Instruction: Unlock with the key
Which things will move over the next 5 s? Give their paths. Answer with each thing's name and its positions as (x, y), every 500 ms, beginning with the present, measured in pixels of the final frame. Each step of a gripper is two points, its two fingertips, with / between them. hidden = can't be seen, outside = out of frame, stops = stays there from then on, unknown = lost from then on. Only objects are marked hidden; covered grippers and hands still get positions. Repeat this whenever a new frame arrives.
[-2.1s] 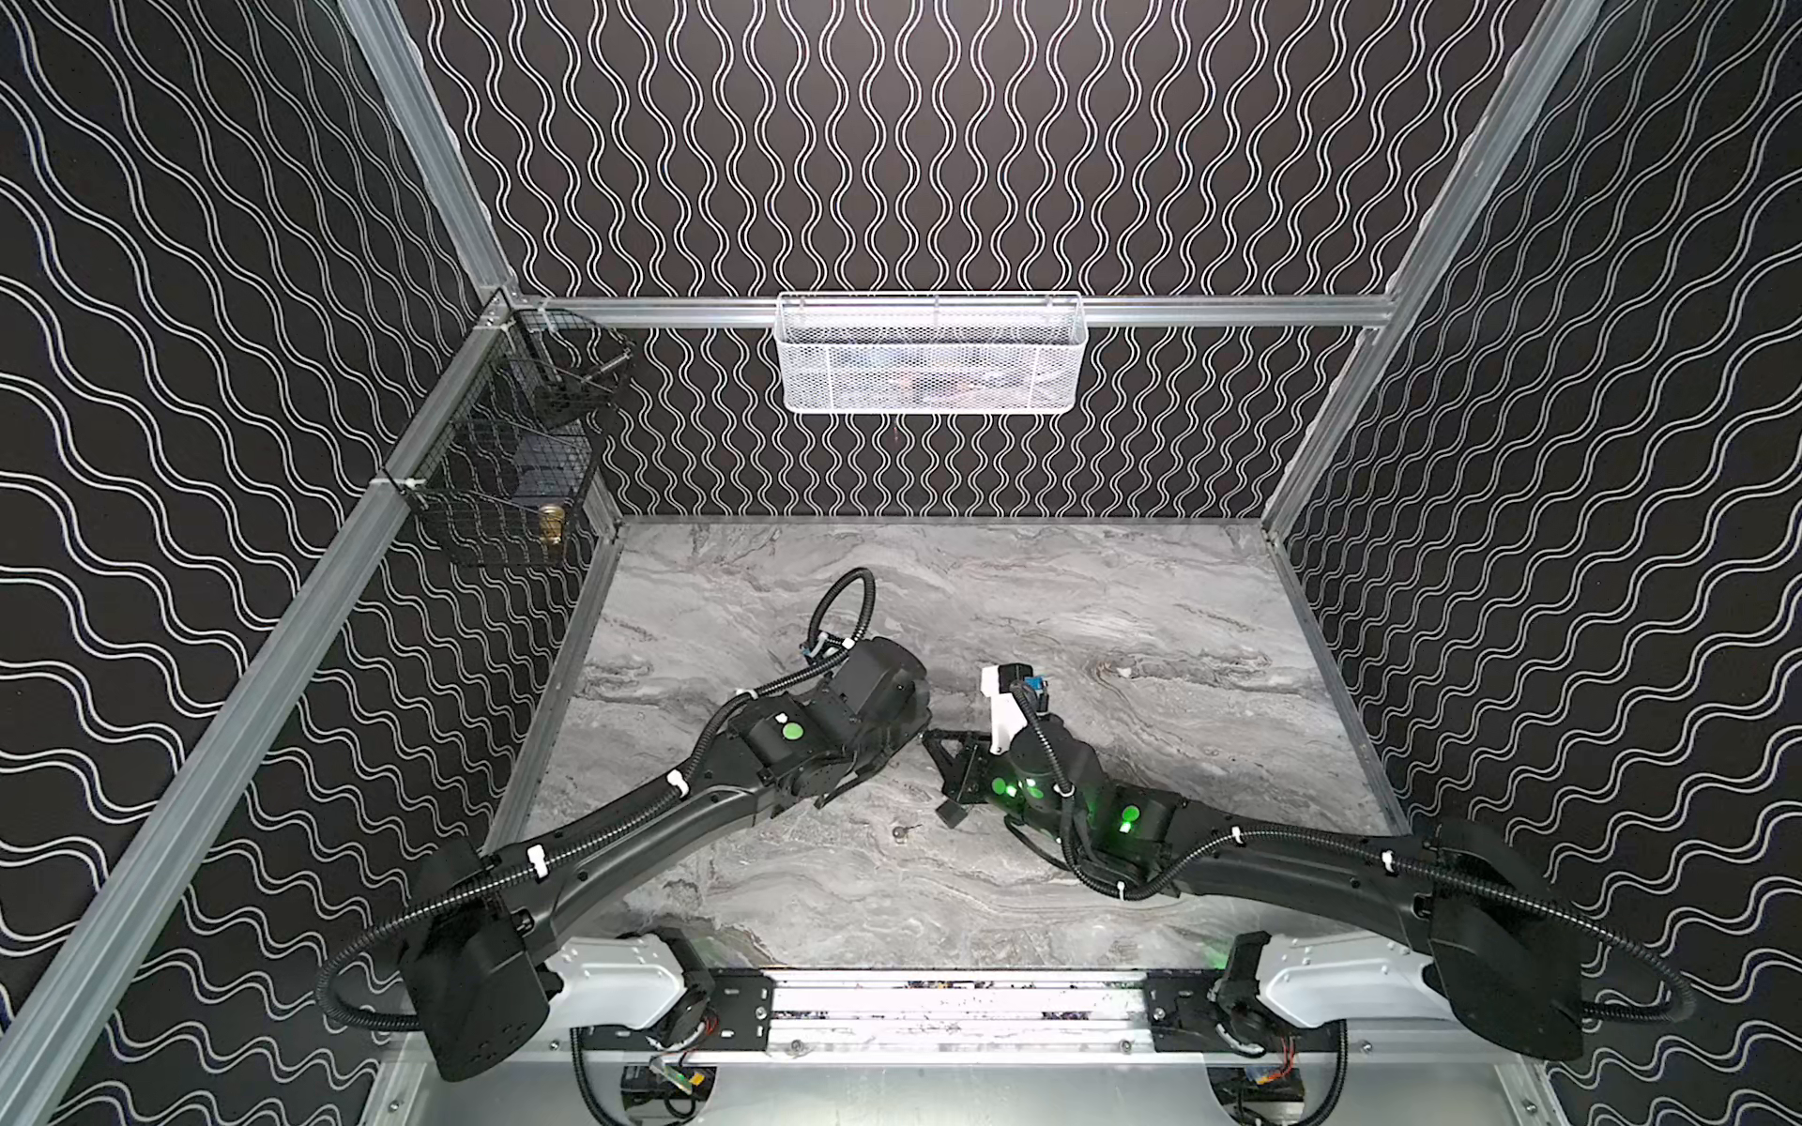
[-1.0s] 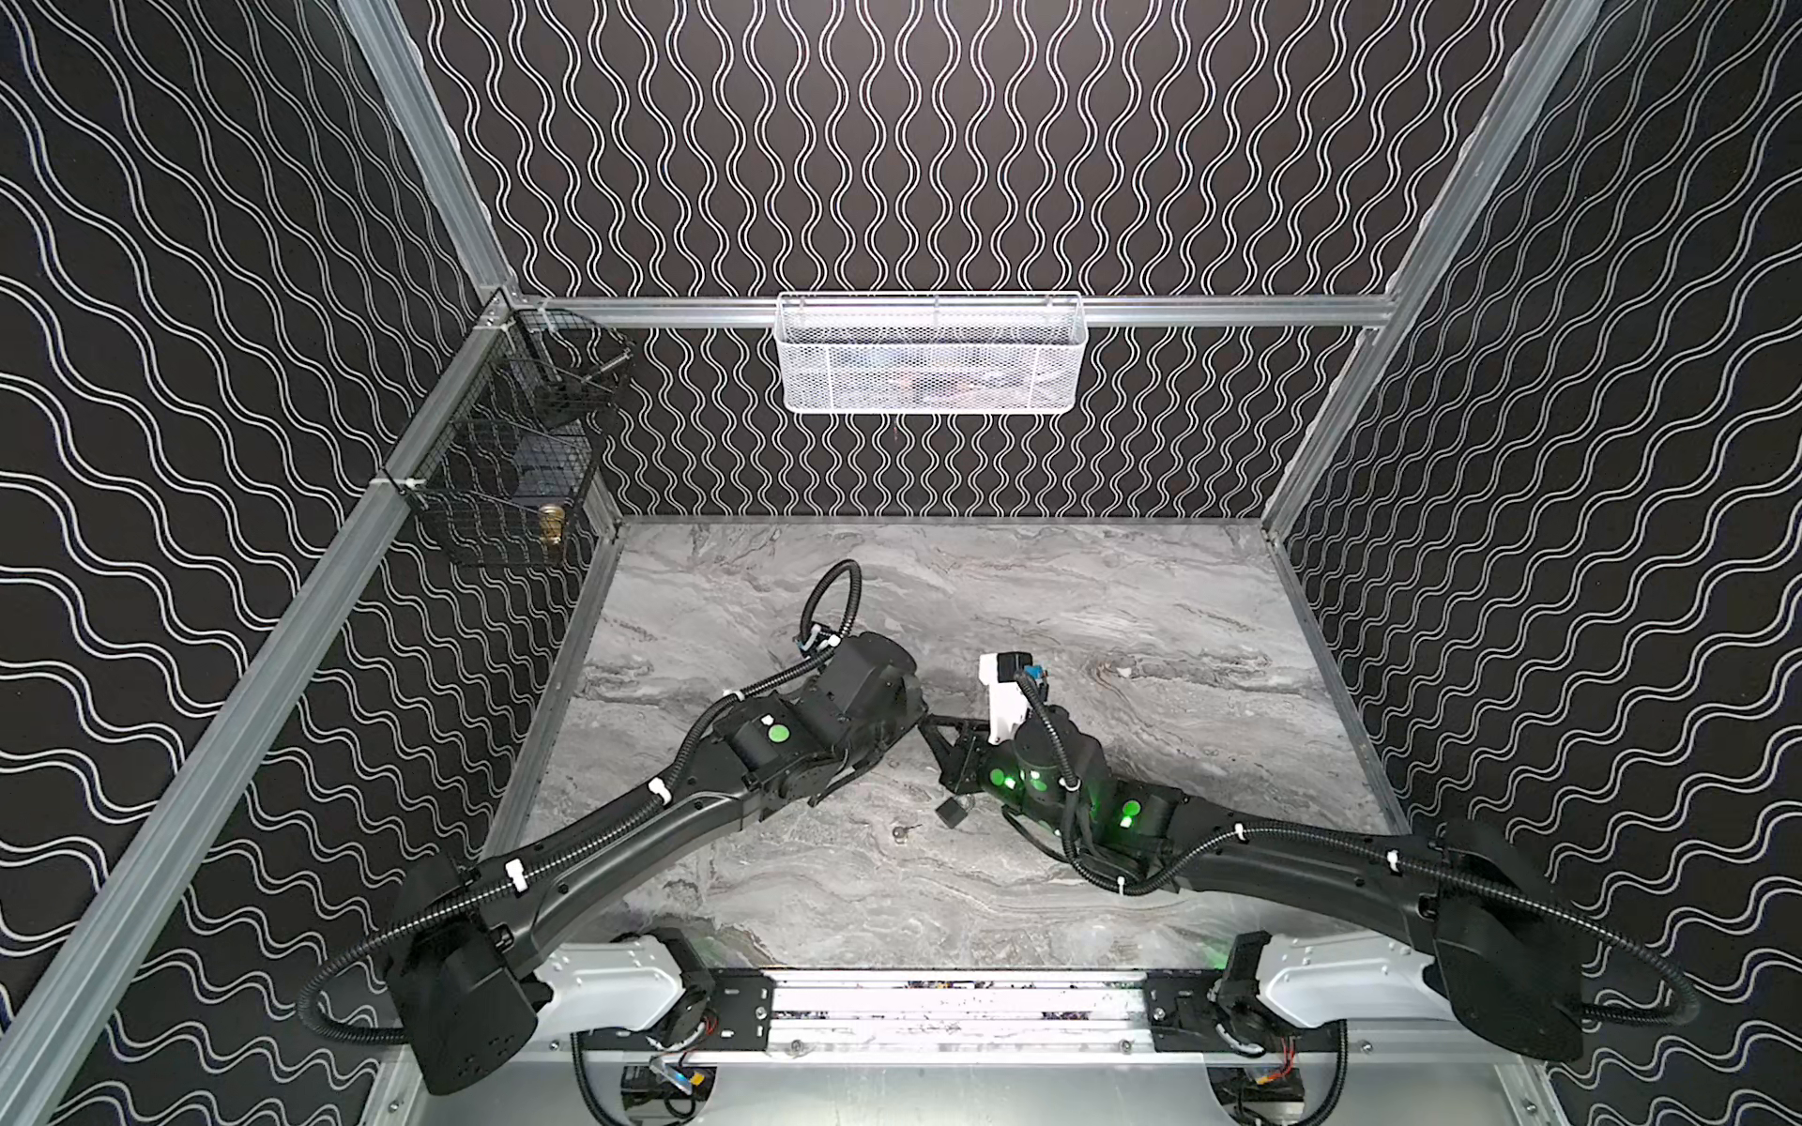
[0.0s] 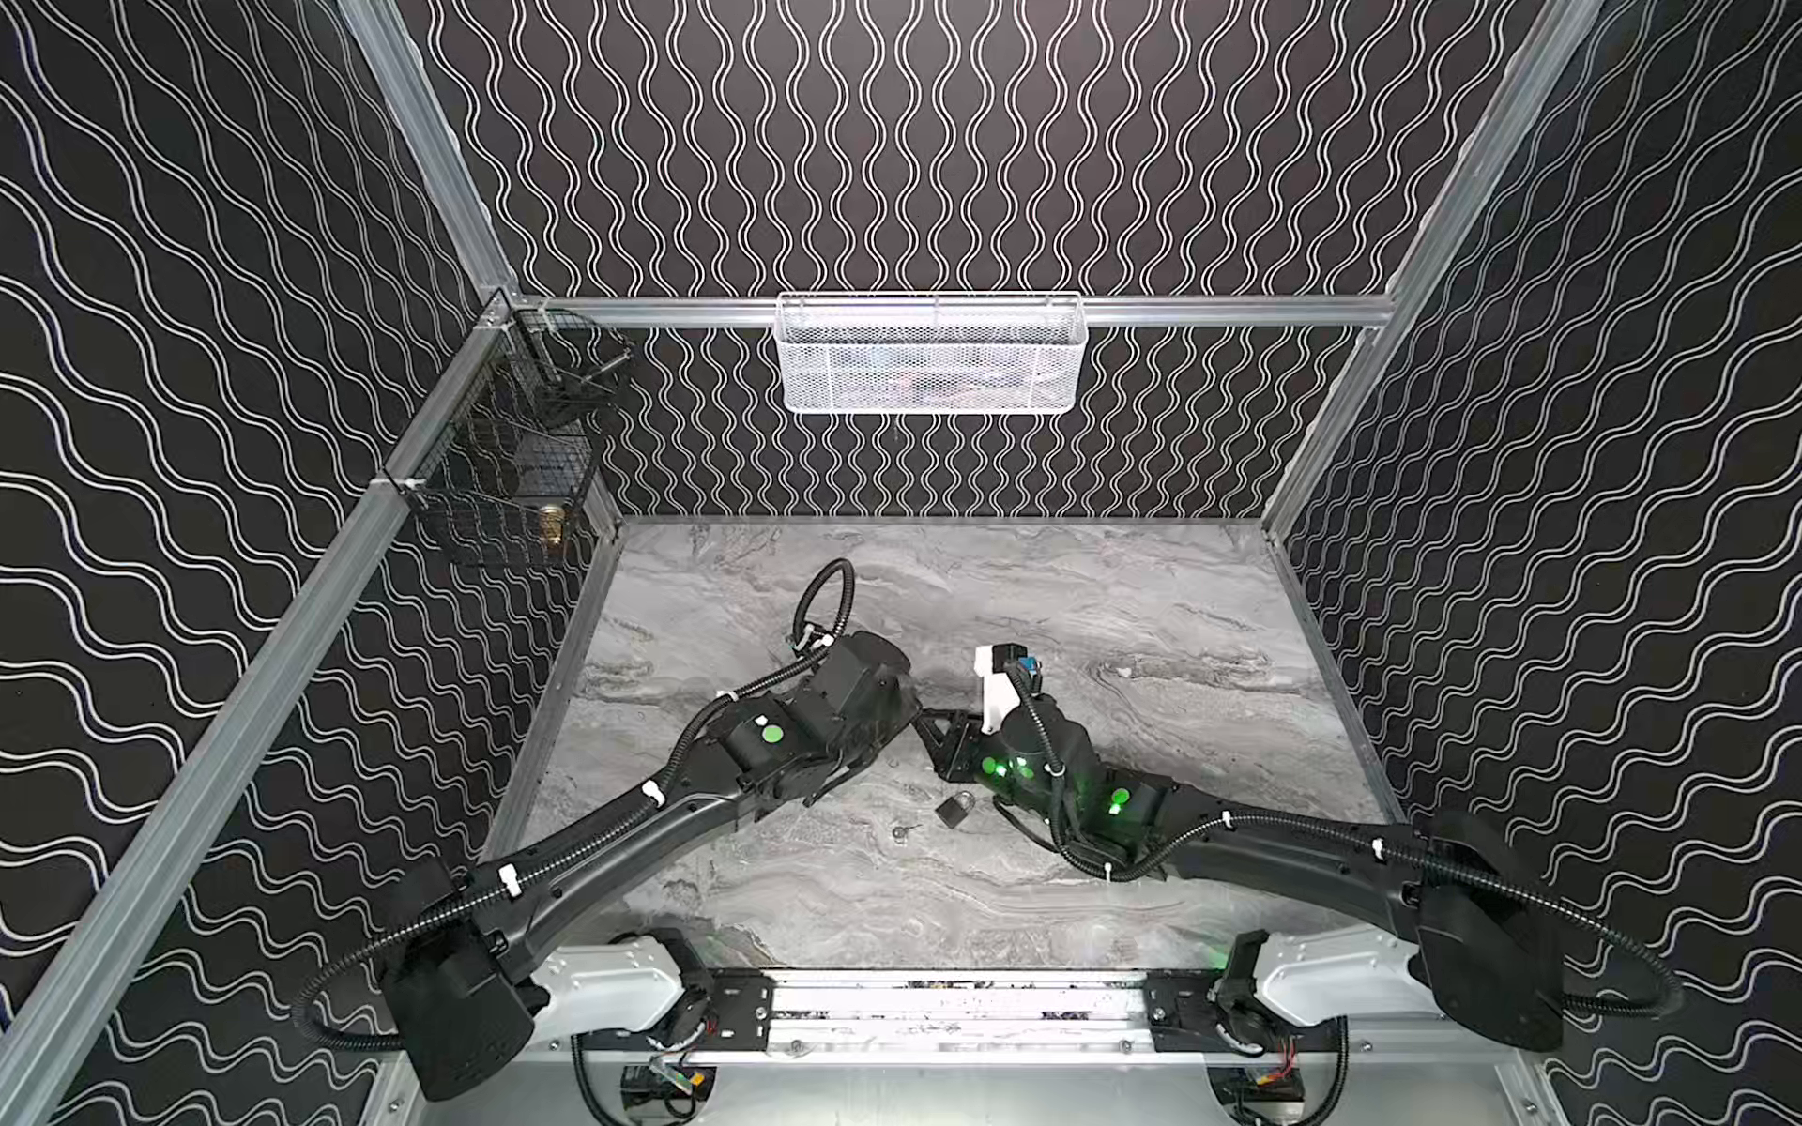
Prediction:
robot's left gripper: (893, 703)/(910, 687) (888, 705)/(905, 689) (886, 711)/(901, 694) (882, 712)/(896, 694) (883, 709)/(895, 690) (885, 697)/(898, 679) (879, 694)/(896, 680) (856, 702)/(878, 697) (853, 724)/(875, 733) stops
robot's right gripper: (916, 711)/(924, 711) (910, 712)/(910, 712) (906, 715)/(906, 715) (902, 714)/(902, 714) (903, 713)/(903, 713) (905, 704)/(905, 704) (924, 705)/(924, 705) (938, 678)/(962, 682) (895, 686)/(937, 675) (869, 692)/(917, 675) (871, 692)/(921, 674)

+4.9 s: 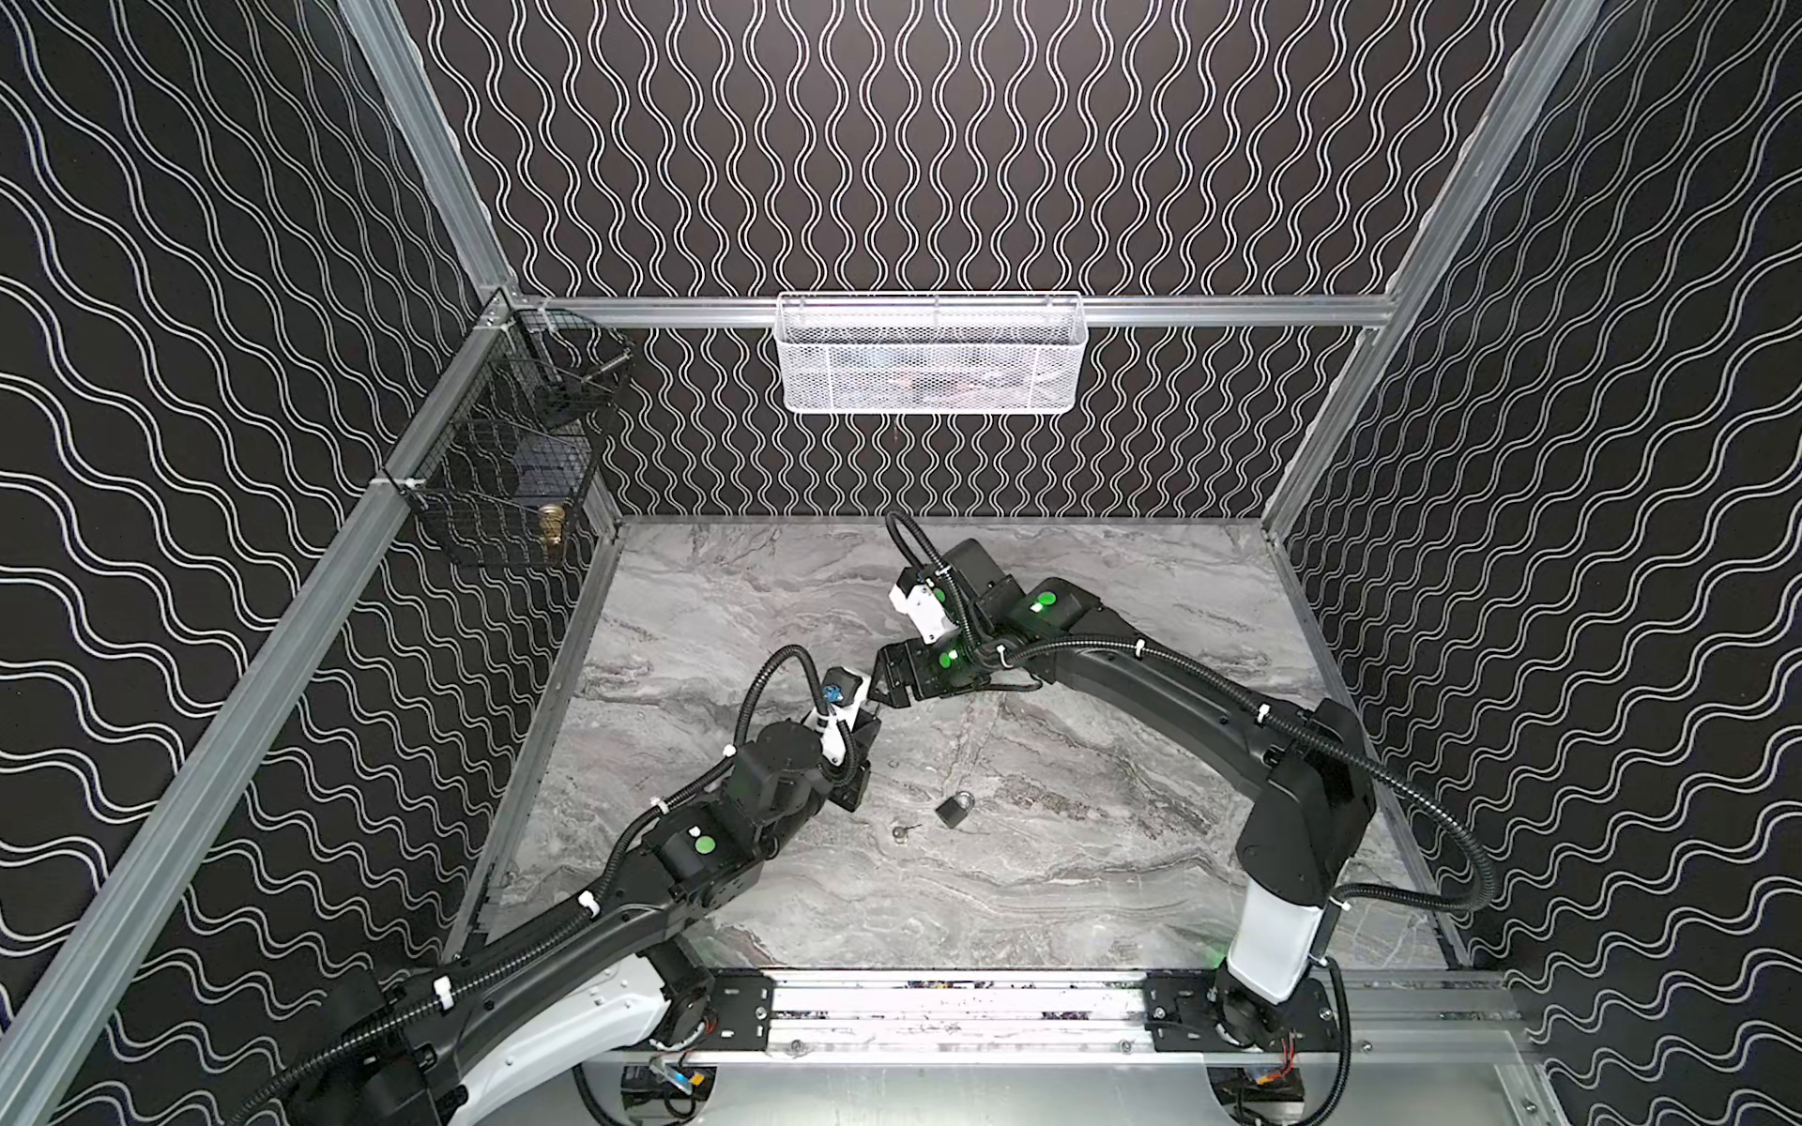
robot's left gripper: (855, 711)/(877, 723) (855, 711)/(876, 723) (852, 712)/(874, 724) (851, 707)/(874, 717) (844, 715)/(866, 721) (816, 735)/(836, 736) (812, 727)/(836, 728) (790, 716)/(837, 712) (769, 727)/(837, 715) (763, 749)/(830, 732) (753, 755)/(821, 735)
robot's right gripper: (870, 691)/(920, 674) (873, 685)/(926, 666) (882, 689)/(936, 668) (923, 701)/(977, 682) (955, 743)/(1008, 735) (955, 734)/(1007, 732) (945, 732)/(998, 730) (907, 758)/(961, 749) (887, 843)/(944, 834) (886, 847)/(945, 840) (866, 849)/(925, 840)

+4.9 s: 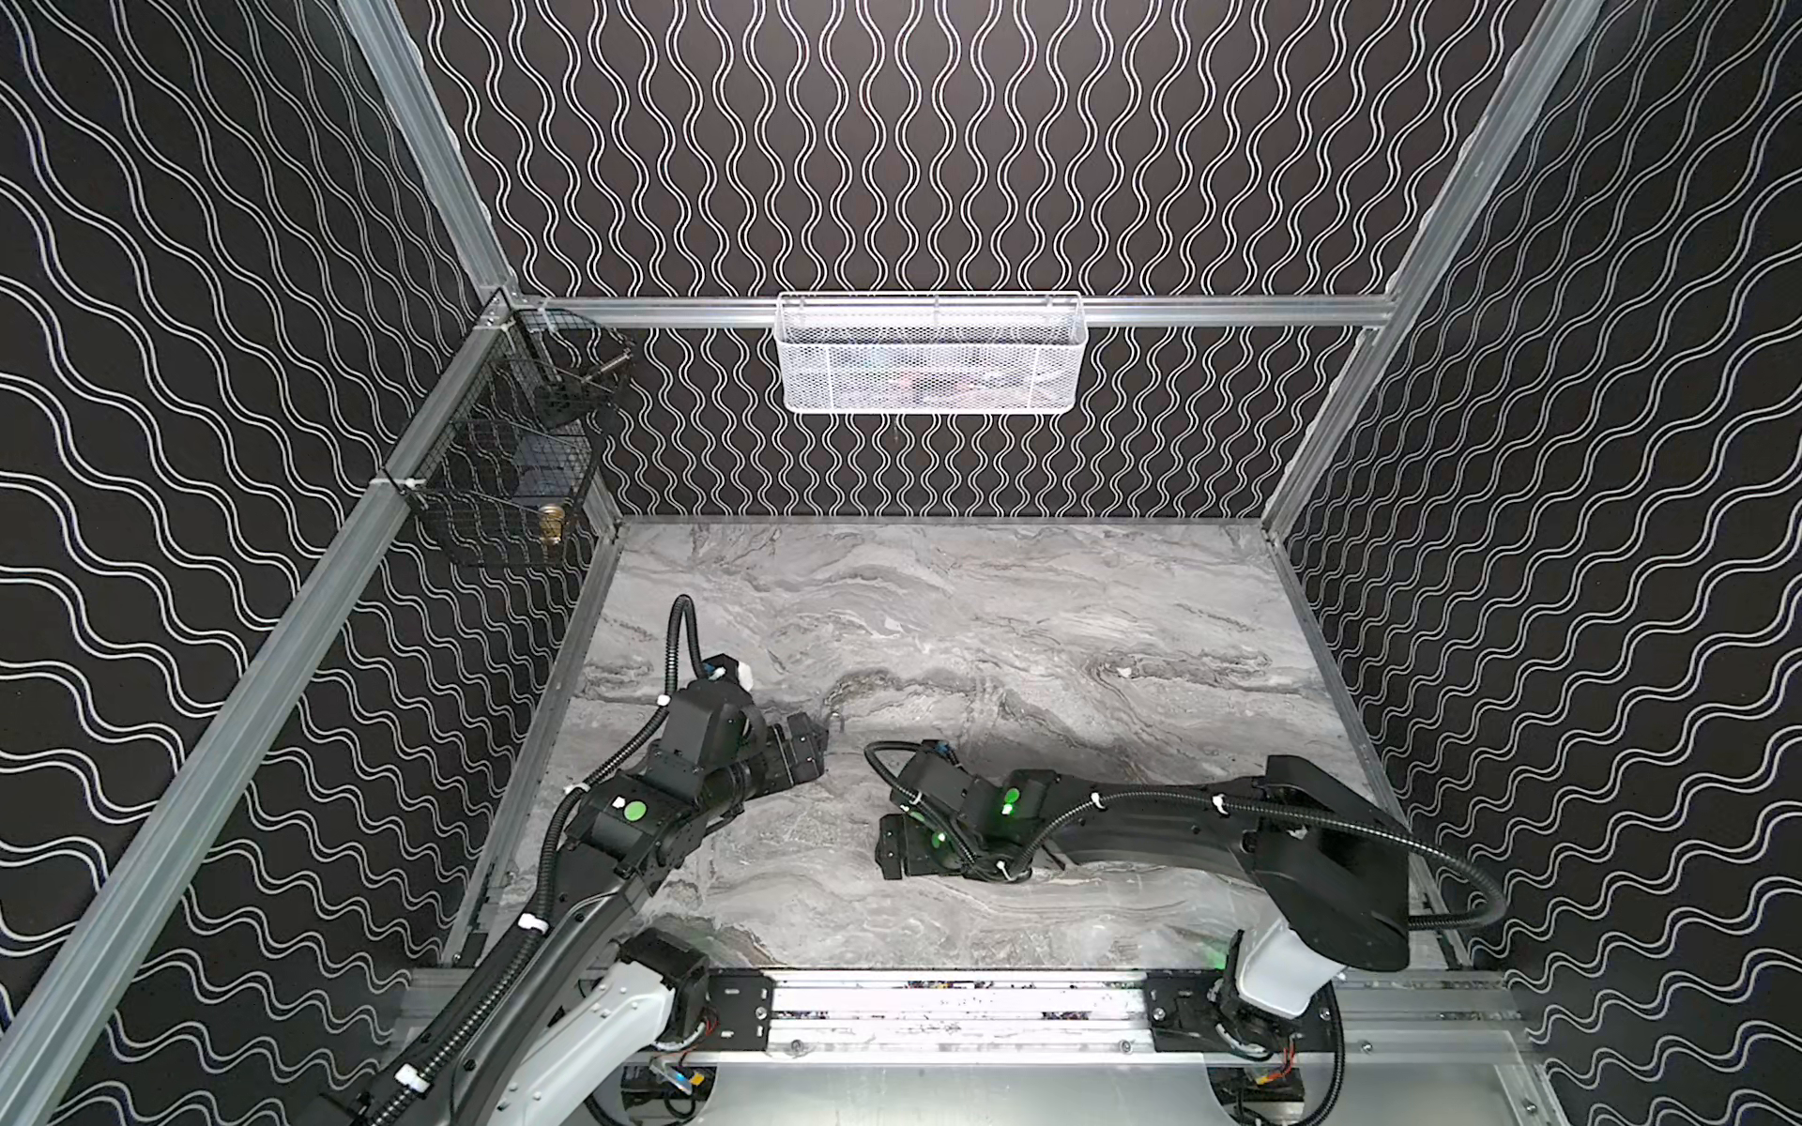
robot's right gripper: (873, 851)/(933, 842) (853, 843)/(911, 832) (832, 831)/(886, 813) (865, 834)/(902, 819) (868, 827)/(891, 816) (874, 827)/(886, 821) (879, 823)/(881, 821) (886, 813)/(886, 813) (900, 794)/(900, 793) (876, 792)/(899, 780) (883, 807)/(908, 800)

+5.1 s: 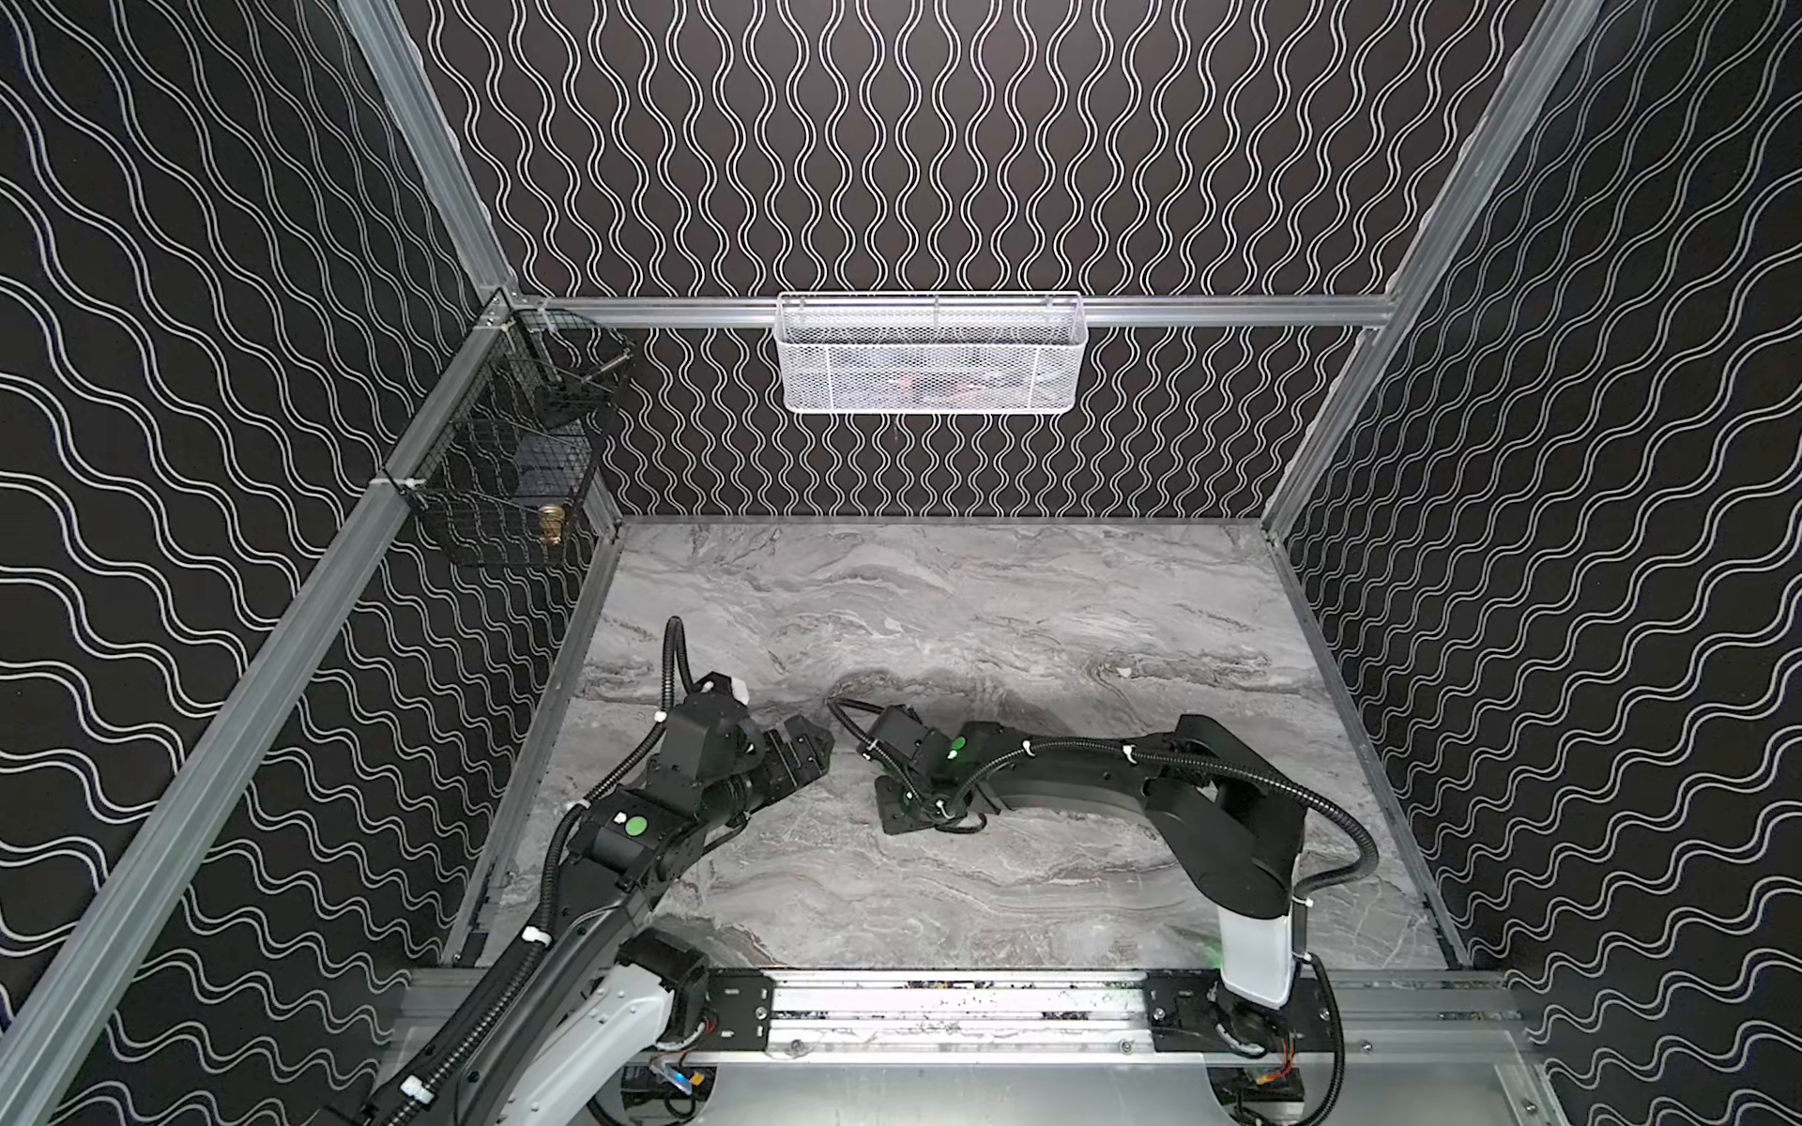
robot's left gripper: (773, 770)/(831, 738) (773, 773)/(830, 741) (779, 776)/(834, 742) (795, 764)/(844, 731) (821, 746)/(863, 716) (843, 734)/(884, 737) (907, 713)/(945, 747) (924, 697)/(949, 725) (937, 705)/(951, 722) (945, 710)/(947, 712) (957, 717)/(958, 718)
robot's right gripper: (882, 807)/(906, 800) (893, 809)/(900, 807) (907, 805)/(908, 804) (918, 780)/(919, 780) (926, 745)/(927, 745) (934, 705)/(934, 705) (944, 699)/(944, 699) (941, 704)/(941, 704) (938, 703)/(938, 703) (938, 703)/(938, 703) (943, 697)/(953, 696)

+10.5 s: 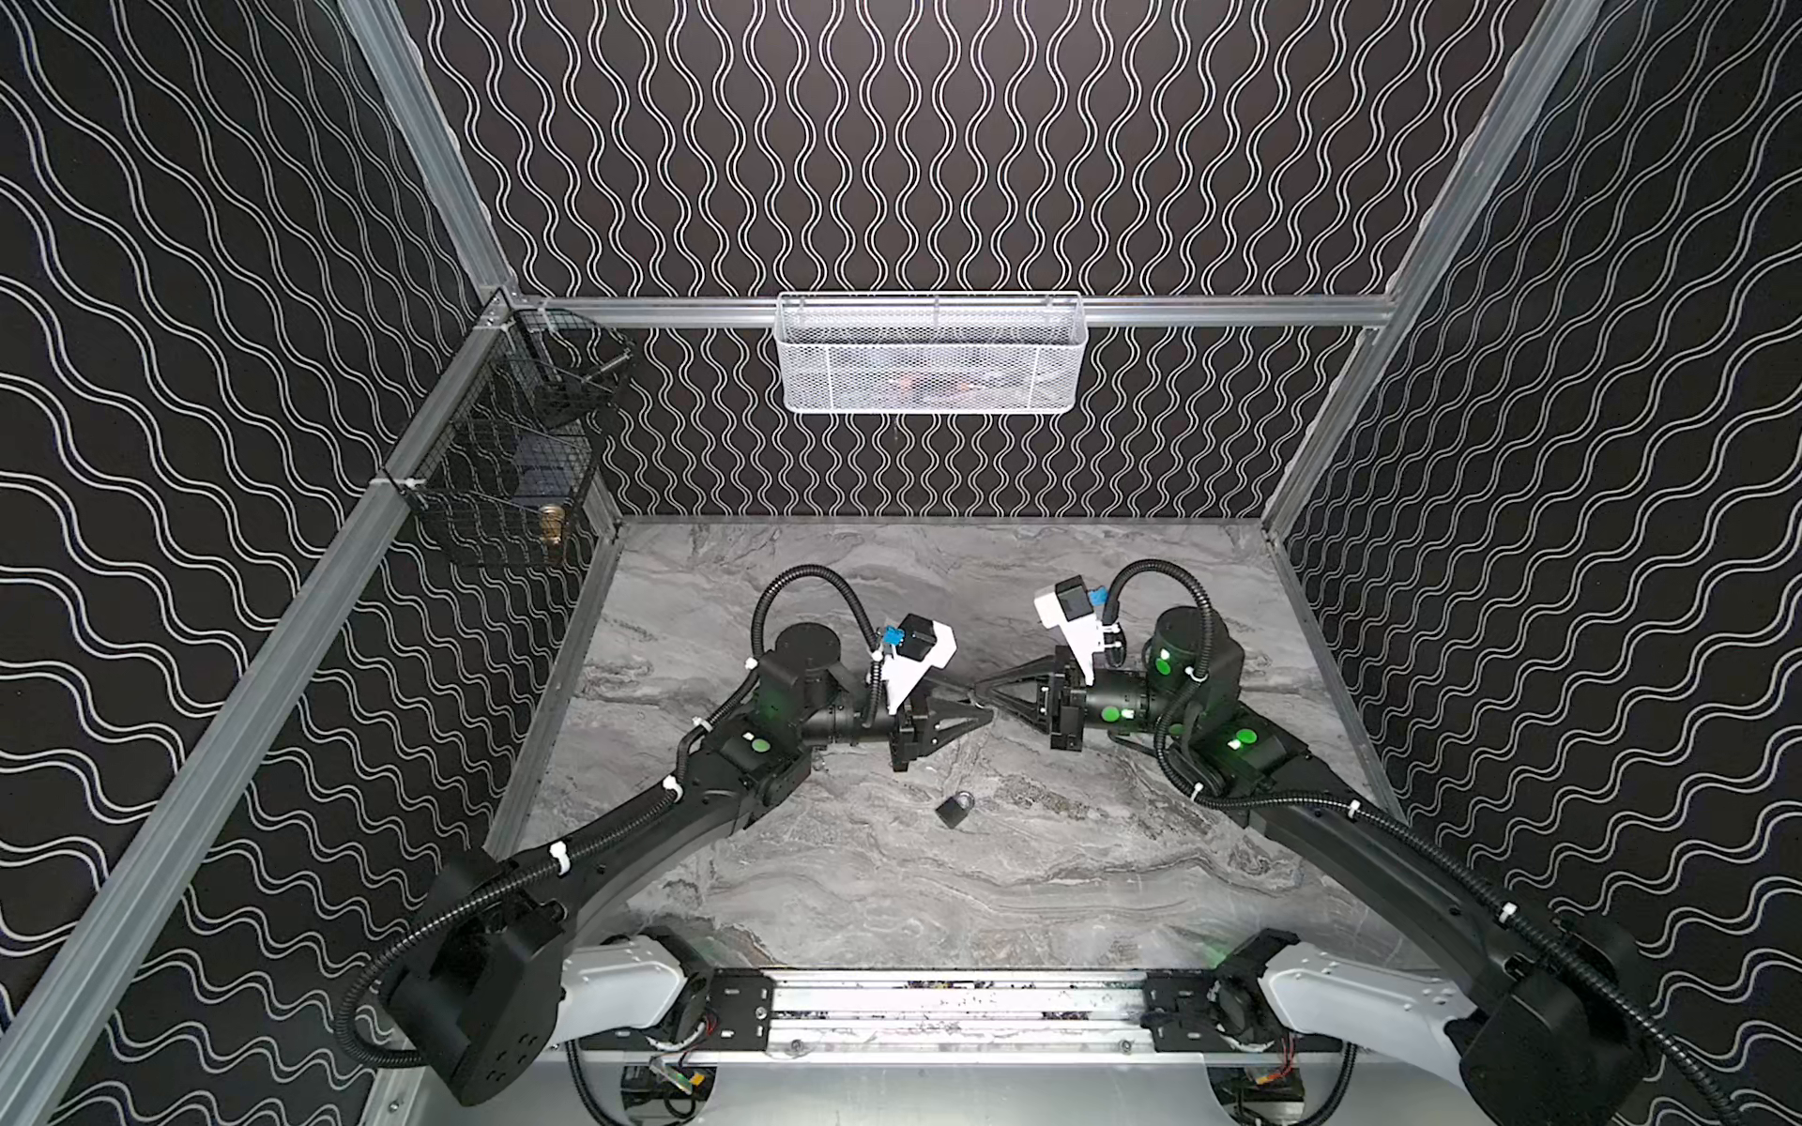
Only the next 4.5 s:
small silver key: (974, 690) (975, 667) (962, 636) (945, 618) (934, 607) (932, 604) (929, 600) (922, 593) (953, 629) (959, 651)
robot's left gripper: (987, 701)/(992, 717) (964, 686)/(982, 730) (900, 640)/(927, 645) (905, 614)/(917, 609) (915, 613)/(923, 609) (918, 609)/(920, 608) (922, 605)/(923, 605) (912, 598)/(912, 598) (945, 634)/(945, 634) (954, 652)/(955, 653)
robot's right gripper: (980, 692)/(980, 691) (988, 667)/(988, 666) (984, 622)/(984, 622) (958, 613)/(958, 613) (945, 607)/(945, 607) (948, 604)/(948, 604) (952, 604)/(952, 604) (963, 606)/(964, 602) (978, 650)/(986, 635) (963, 670)/(965, 657)

